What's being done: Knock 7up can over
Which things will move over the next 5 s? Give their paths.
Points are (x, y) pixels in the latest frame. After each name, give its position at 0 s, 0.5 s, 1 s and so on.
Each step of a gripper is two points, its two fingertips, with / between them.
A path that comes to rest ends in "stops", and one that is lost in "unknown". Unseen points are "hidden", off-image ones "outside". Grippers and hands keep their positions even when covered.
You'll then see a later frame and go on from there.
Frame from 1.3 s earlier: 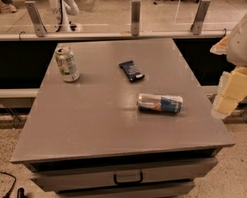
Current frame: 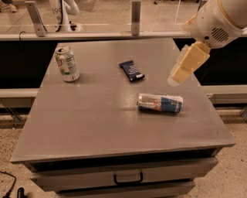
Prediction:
white and green 7up can: (67, 64) (67, 64) (67, 64) (67, 64) (67, 64) (67, 64) (67, 64) (67, 64) (67, 64) (68, 63) (73, 58)
robot gripper: (172, 83)/(183, 27) (140, 71)/(156, 24) (109, 60)/(130, 22) (91, 63)/(111, 28) (74, 66)/(92, 34) (66, 66)/(84, 35) (61, 67)/(78, 36) (57, 68)/(75, 38) (56, 68)/(72, 42) (59, 65)/(67, 49) (64, 61)/(70, 49)

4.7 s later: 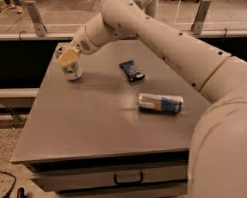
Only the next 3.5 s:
white and green 7up can: (69, 63) (74, 56) (81, 58) (89, 64) (95, 69) (98, 76) (87, 83) (76, 89)
robot gripper: (60, 64)/(66, 51) (66, 60)/(72, 47) (74, 63)/(78, 50) (83, 70)/(86, 56) (90, 77)/(90, 62) (94, 83)/(93, 68) (98, 92)/(88, 66) (101, 98)/(83, 62)

